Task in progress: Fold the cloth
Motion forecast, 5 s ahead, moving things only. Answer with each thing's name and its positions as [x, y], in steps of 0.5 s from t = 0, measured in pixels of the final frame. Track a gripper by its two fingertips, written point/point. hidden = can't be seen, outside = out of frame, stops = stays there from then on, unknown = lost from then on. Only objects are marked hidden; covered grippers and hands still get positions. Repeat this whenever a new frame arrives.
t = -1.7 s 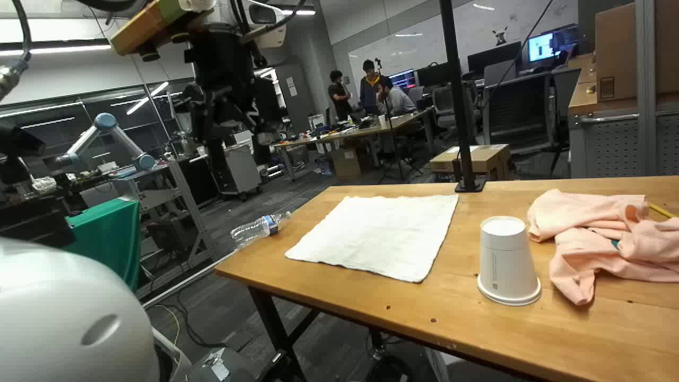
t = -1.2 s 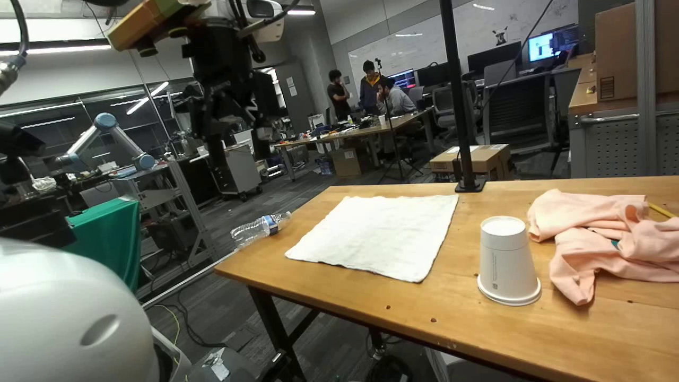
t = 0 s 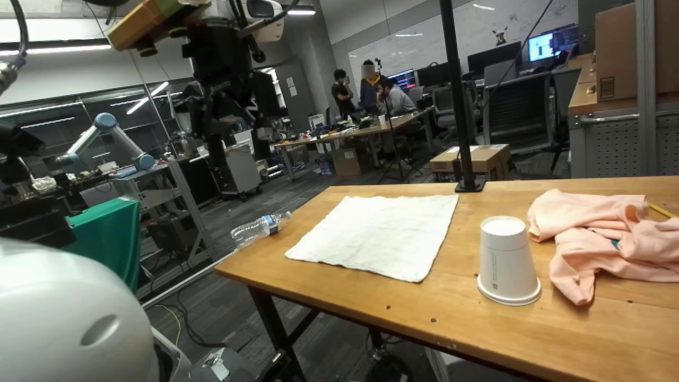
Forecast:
gripper: [265, 158]/[224, 167] [290, 161]/[249, 169] [328, 162]/[287, 170] [365, 170]/[324, 185] [403, 190]/[363, 203] [430, 227]/[389, 231] [426, 261]/[388, 255] [430, 282]/[395, 272] [427, 284]/[406, 277] [407, 286]/[405, 285] [384, 270]/[384, 270]

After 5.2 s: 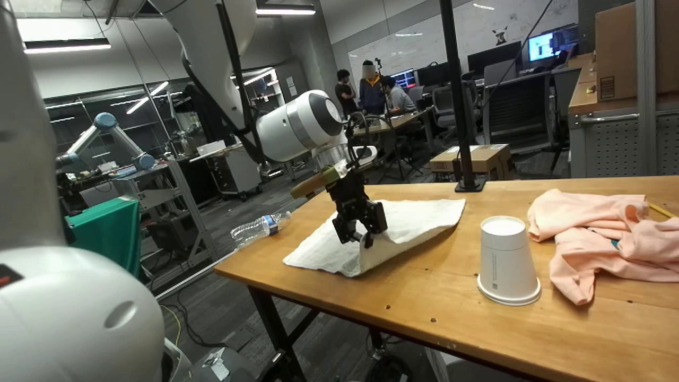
white cloth: [371, 232] [362, 227] [359, 220] stops
gripper: [373, 252]/[373, 252] [348, 217]/[348, 217] [336, 198]/[336, 198] [328, 194]/[328, 194] [338, 189]/[337, 189] [348, 186]/[337, 183] [377, 177]/[357, 175] [402, 168]/[380, 169] [418, 164]/[397, 165] [427, 179]/[407, 178] [434, 199]/[415, 198]

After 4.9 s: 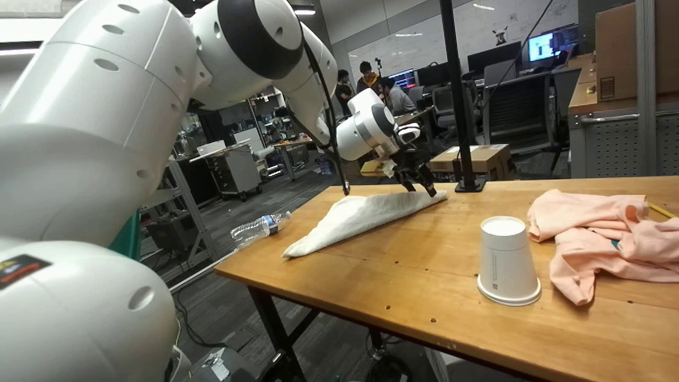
white cloth: [356, 216] [355, 217] [353, 217] [351, 217] [341, 218] [330, 221] [323, 230] [326, 235] stops
gripper: [433, 194]/[414, 193] [429, 207]/[412, 205] [418, 209]/[412, 208] [404, 191]/[402, 191] [367, 171]/[365, 172] [328, 182]/[326, 183] [313, 201]/[305, 206] [309, 204]/[295, 208] stops

